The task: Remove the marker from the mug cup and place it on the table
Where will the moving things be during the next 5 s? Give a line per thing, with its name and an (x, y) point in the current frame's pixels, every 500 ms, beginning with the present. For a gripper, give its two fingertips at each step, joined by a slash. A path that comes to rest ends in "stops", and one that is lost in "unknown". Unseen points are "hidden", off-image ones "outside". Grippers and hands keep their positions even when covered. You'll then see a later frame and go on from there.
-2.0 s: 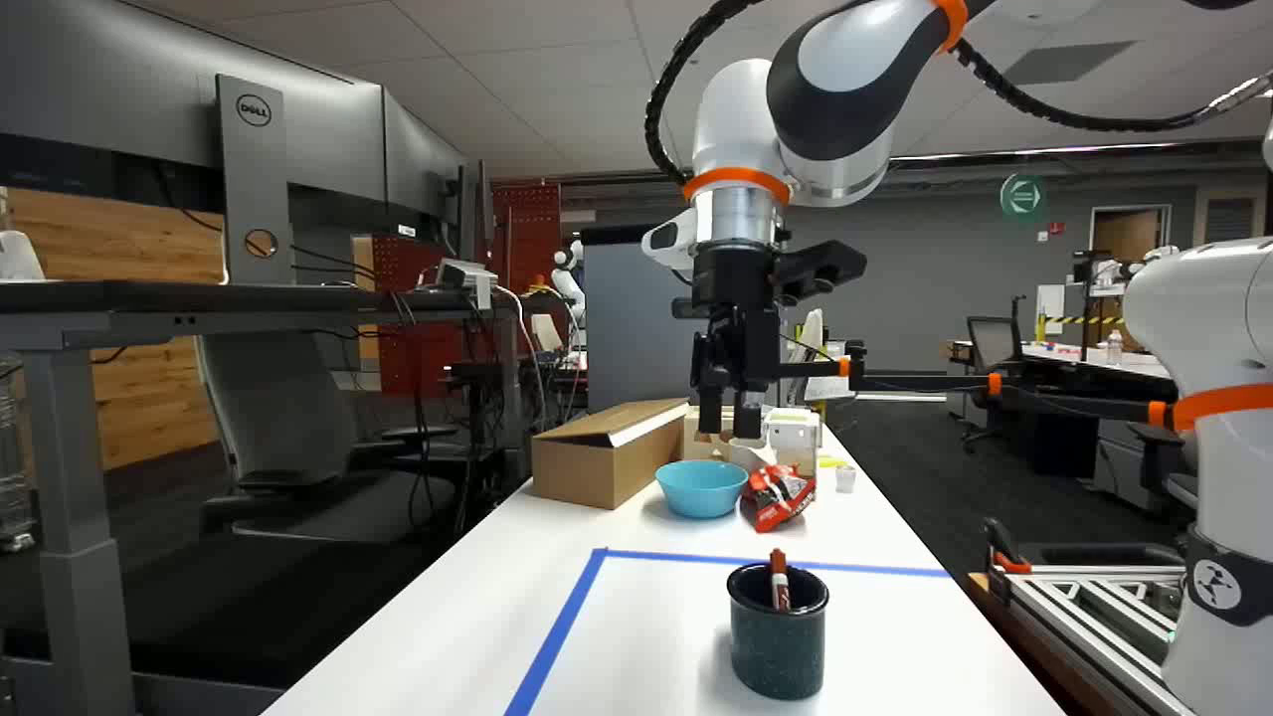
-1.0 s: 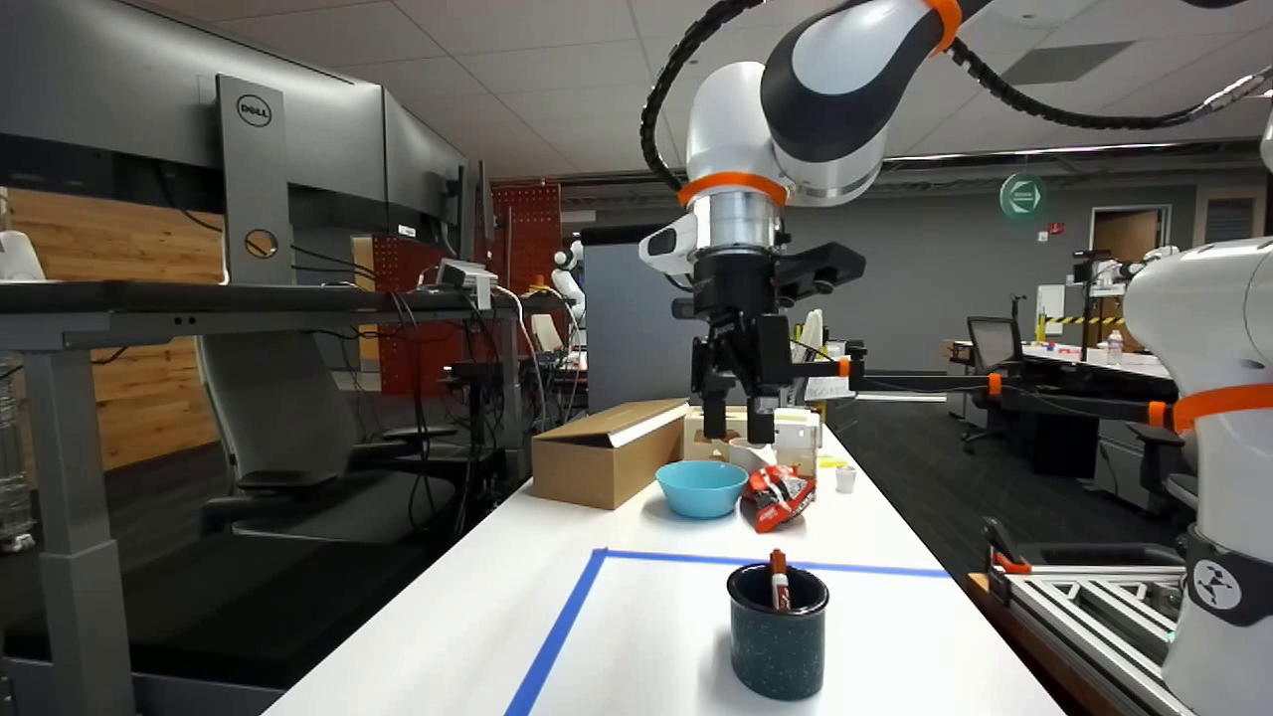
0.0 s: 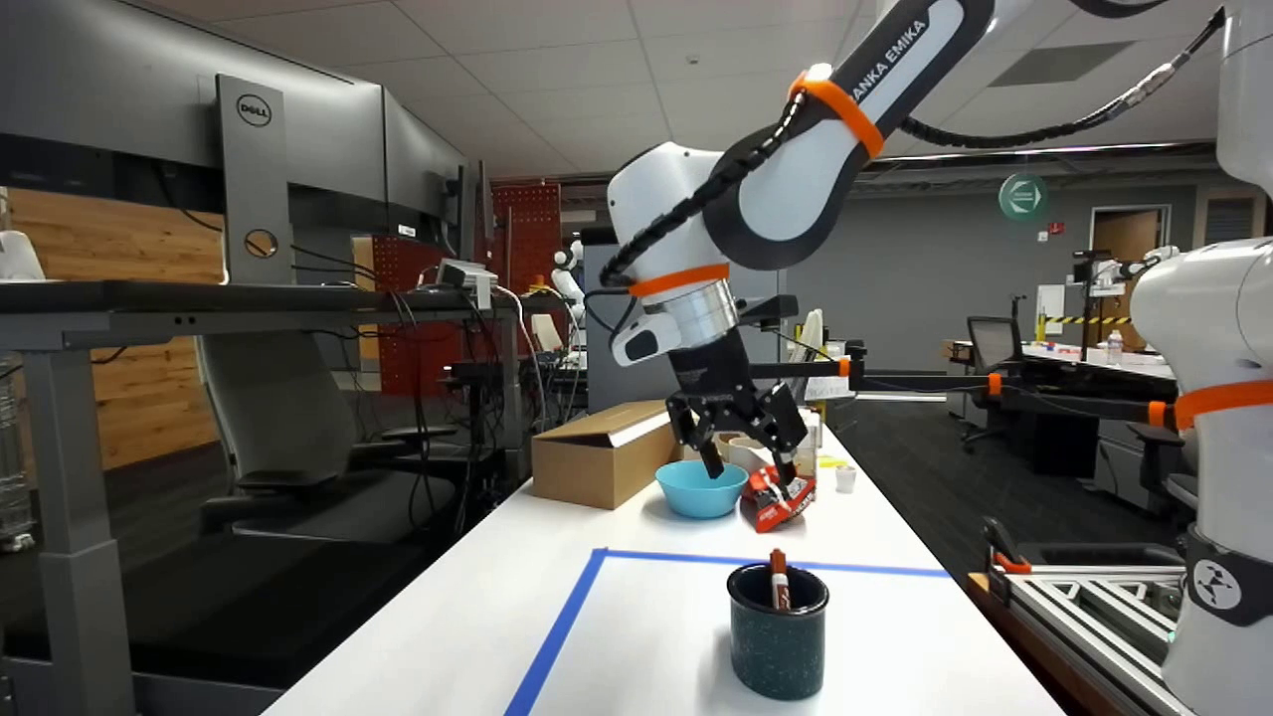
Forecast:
gripper: (719, 475)/(786, 479) (711, 514)/(780, 522) (734, 529)/(804, 536) (757, 541)/(827, 548) (762, 540)/(830, 547) (766, 544)/(830, 552) (769, 552)/(828, 559) (768, 556)/(816, 563) (769, 559)/(796, 563) (773, 562)/(787, 564) (771, 563)/(785, 565)

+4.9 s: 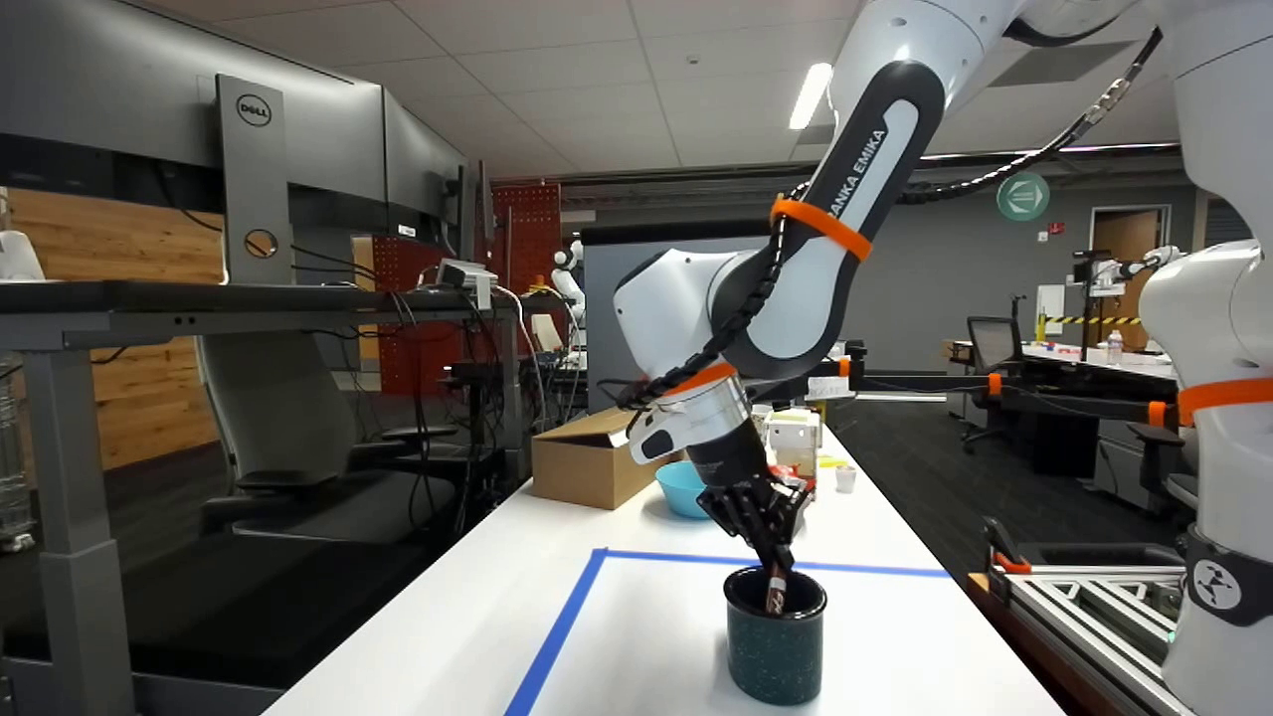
red and white marker: (774, 609) (765, 546) (732, 490) (698, 508) (692, 557) (696, 587) (692, 606) stops
gripper: (772, 563)/(786, 565) (758, 505)/(772, 505) (737, 432)/(747, 433) (699, 461)/(707, 465) (705, 527)/(712, 531) (725, 556)/(733, 560) (727, 577)/(735, 581) (702, 573)/(728, 587) (666, 549)/(704, 571) (661, 505)/(692, 526) (689, 521)/(727, 547)

